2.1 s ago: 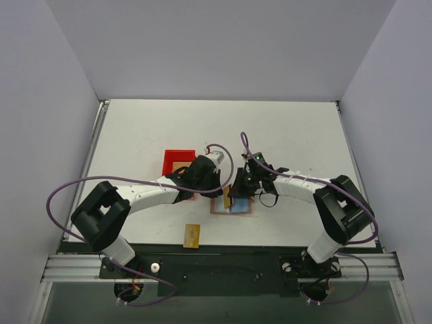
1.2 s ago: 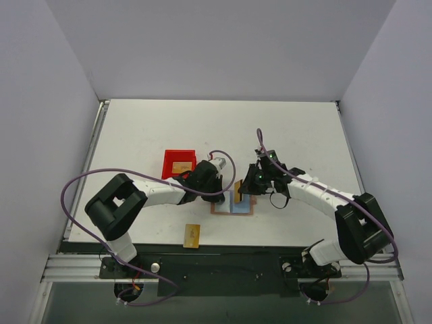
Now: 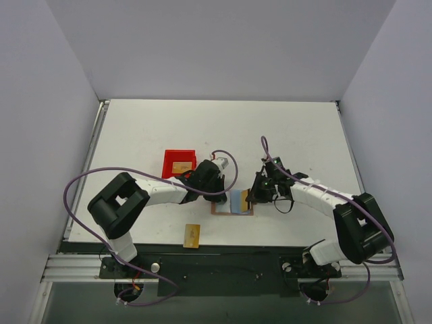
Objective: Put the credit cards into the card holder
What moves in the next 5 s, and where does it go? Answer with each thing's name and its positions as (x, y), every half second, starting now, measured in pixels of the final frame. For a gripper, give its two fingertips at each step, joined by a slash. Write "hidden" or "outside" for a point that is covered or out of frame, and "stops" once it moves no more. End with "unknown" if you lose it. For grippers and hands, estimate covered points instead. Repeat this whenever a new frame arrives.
robot's left gripper: (226, 199)/(226, 199) (225, 198)/(225, 198) (232, 195)/(232, 195) (235, 201)/(235, 201) (233, 200)/(233, 200) stops

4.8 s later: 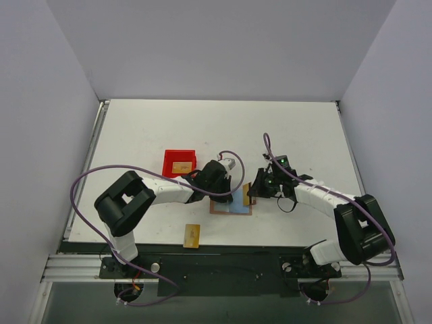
gold card with black stripe: (248, 194) (243, 194) (240, 195) (235, 197) (229, 195) (222, 196) (223, 197) (223, 198) (223, 198) (227, 193) (229, 194)
robot's left gripper: (231, 199)/(231, 199) (231, 199)/(231, 199) (228, 197)/(228, 197) (227, 190)/(227, 190) (222, 182)/(222, 182) (217, 182)/(217, 182) (207, 190)/(207, 190) (201, 198)/(201, 198) (204, 197)/(204, 197) (211, 200)/(211, 200) (209, 197)/(209, 197)
robot's right gripper: (248, 193)/(249, 194) (242, 194)/(244, 194) (238, 193)/(240, 194) (235, 197)/(236, 198) (227, 194)/(229, 194) (221, 195)/(223, 195) (223, 197)/(224, 197) (223, 197)/(224, 197) (224, 196)/(225, 197) (227, 193)/(229, 193) (229, 194)/(231, 194)

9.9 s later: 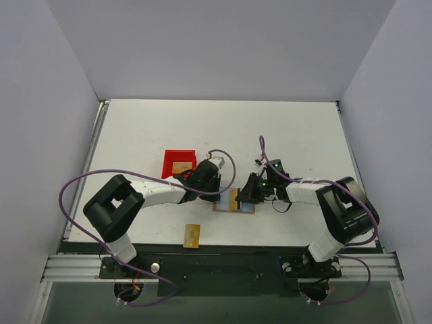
gold card with black stripe: (236, 199) (234, 198) (233, 198) (233, 198) (230, 197) (227, 197) (225, 197) (226, 197) (230, 197) (239, 200) (243, 201)
brown card holder with blue sleeves: (234, 200) (234, 200) (234, 200) (234, 200) (233, 200) (231, 198) (230, 198) (231, 198) (235, 198) (244, 200) (248, 202)
robot's right gripper: (235, 199)/(237, 200) (233, 199)/(235, 199) (234, 198)/(235, 199) (234, 197)/(235, 197) (230, 197)/(231, 198) (227, 196)/(228, 197) (226, 197)/(228, 197) (227, 197)/(230, 198) (228, 196)/(234, 198) (236, 198)/(244, 200) (242, 201)/(251, 202)

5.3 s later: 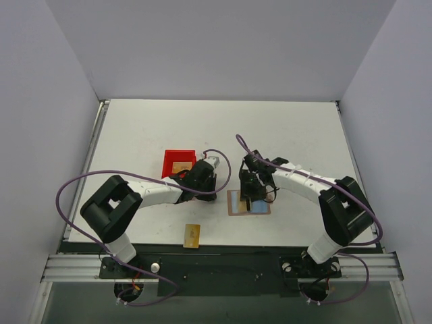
gold card with black stripe: (244, 202) (243, 202) (238, 202) (234, 202) stops
robot's left gripper: (215, 197)/(215, 197) (215, 196)/(215, 196) (217, 198)/(217, 198) (218, 198)/(218, 198) (218, 198)/(218, 198) (219, 197)/(219, 197) (220, 197)/(220, 197) (220, 197)/(220, 197) (220, 197)/(220, 197) (219, 196)/(219, 196) (206, 196)/(206, 196)
robot's right gripper: (241, 200)/(251, 200) (242, 201)/(251, 201) (237, 201)/(245, 202) (236, 202)/(240, 202) (236, 200)/(241, 200) (241, 197)/(244, 197) (241, 197)/(243, 197) (239, 197)/(241, 197) (238, 196)/(240, 196) (240, 188)/(243, 188) (227, 200)/(233, 200)

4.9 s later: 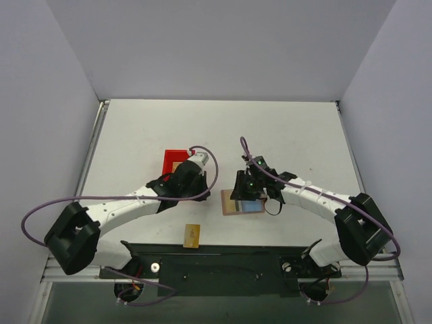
gold credit card: (192, 236) (192, 236) (192, 236) (192, 236) (192, 236) (195, 229) (199, 220) (202, 211) (206, 202) (210, 193) (213, 184)
robot's left gripper: (209, 193)/(209, 193) (186, 212)/(186, 212) (177, 225)/(177, 225) (179, 228)/(179, 228) (184, 228)/(184, 228) (189, 230)/(189, 230) (191, 231)/(191, 231) (185, 227)/(185, 227) (181, 198)/(187, 198) (195, 175)/(206, 174) (201, 170)/(211, 172)
robot's right gripper: (231, 198)/(236, 198) (206, 227)/(213, 227) (196, 241)/(204, 242) (194, 246)/(202, 248) (191, 248)/(199, 250) (192, 247)/(197, 249) (195, 247)/(197, 248) (200, 238)/(201, 238) (220, 211)/(222, 212) (226, 186)/(226, 187) (221, 185)/(222, 185)

